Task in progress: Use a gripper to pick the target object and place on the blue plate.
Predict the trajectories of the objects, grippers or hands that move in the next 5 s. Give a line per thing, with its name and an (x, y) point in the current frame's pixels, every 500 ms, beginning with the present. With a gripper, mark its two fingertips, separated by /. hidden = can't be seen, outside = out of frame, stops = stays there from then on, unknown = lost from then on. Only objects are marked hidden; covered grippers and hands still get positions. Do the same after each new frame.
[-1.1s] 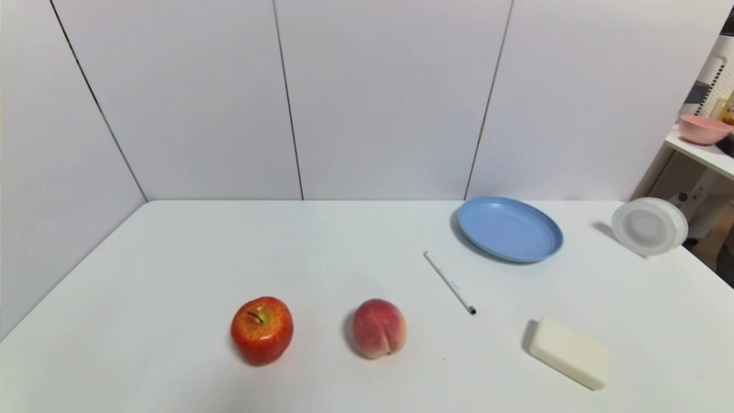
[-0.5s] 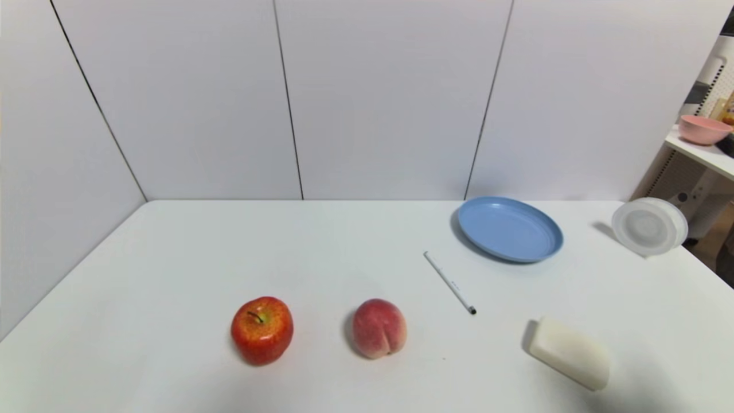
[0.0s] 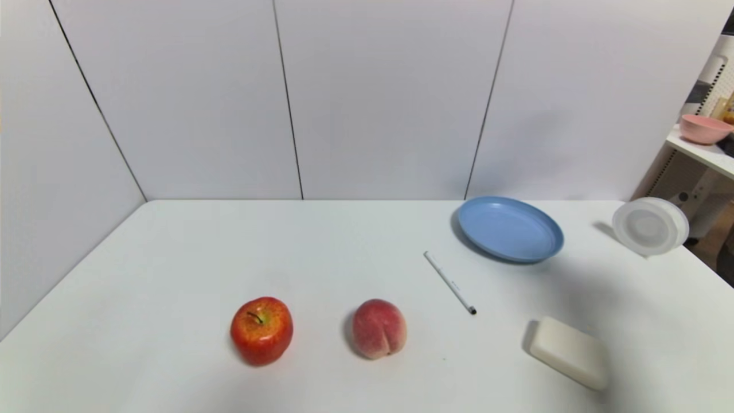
translucent white round lid: (650, 226) (651, 226) (651, 226) (651, 226) (651, 226) (651, 226) (653, 225) (636, 202) (570, 177) (533, 188) (522, 205)
robot's right gripper: outside (682, 183)/outside (665, 198)/(717, 181) (653, 211)/(703, 196) (644, 214)/(694, 202) (648, 217)/(676, 210) (654, 218)/(670, 215) (643, 193)/(659, 191) (567, 165)/(582, 163) (528, 178)/(543, 177) (521, 192)/(536, 191)

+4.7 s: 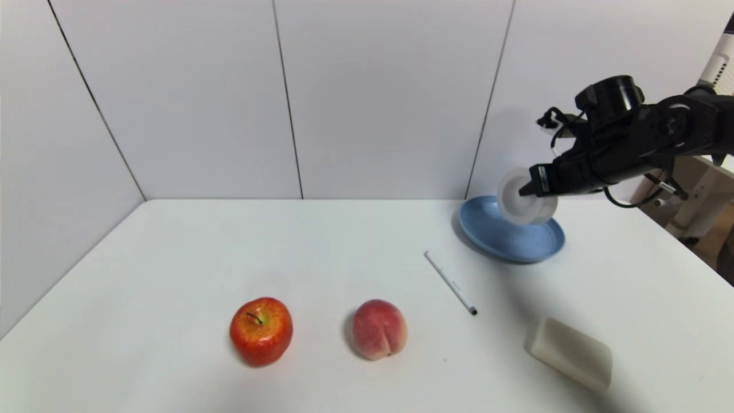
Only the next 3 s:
translucent white round lid: (526, 196) (519, 213) (513, 231) stops
robot's right gripper: (522, 187)/(537, 186) (515, 196)/(541, 193) (509, 194)/(548, 190) (543, 164)/(596, 159) (620, 234)/(690, 222) (705, 379)/outside outside

